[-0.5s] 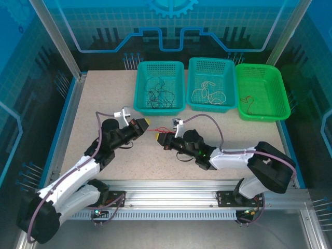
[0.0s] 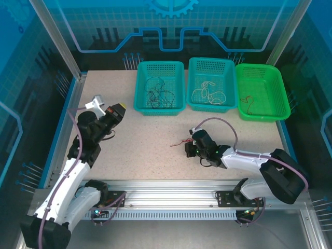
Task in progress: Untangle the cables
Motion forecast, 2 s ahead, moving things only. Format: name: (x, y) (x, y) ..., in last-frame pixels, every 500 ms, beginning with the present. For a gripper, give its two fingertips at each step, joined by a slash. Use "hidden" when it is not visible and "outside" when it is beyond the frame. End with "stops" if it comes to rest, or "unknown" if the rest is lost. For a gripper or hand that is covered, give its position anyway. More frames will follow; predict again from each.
red cable: (185, 142) (217, 112) (250, 90) (254, 91) (254, 91)
robot's left gripper: (124, 104)/(124, 104) (161, 128)/(163, 131) (168, 136)/(175, 152) (129, 124)/(148, 130) (103, 122)/(122, 121)
robot's right gripper: (186, 145)/(187, 145) (222, 111)/(223, 112) (251, 90)/(255, 97) (242, 98)/(251, 106) (227, 124)/(245, 127)

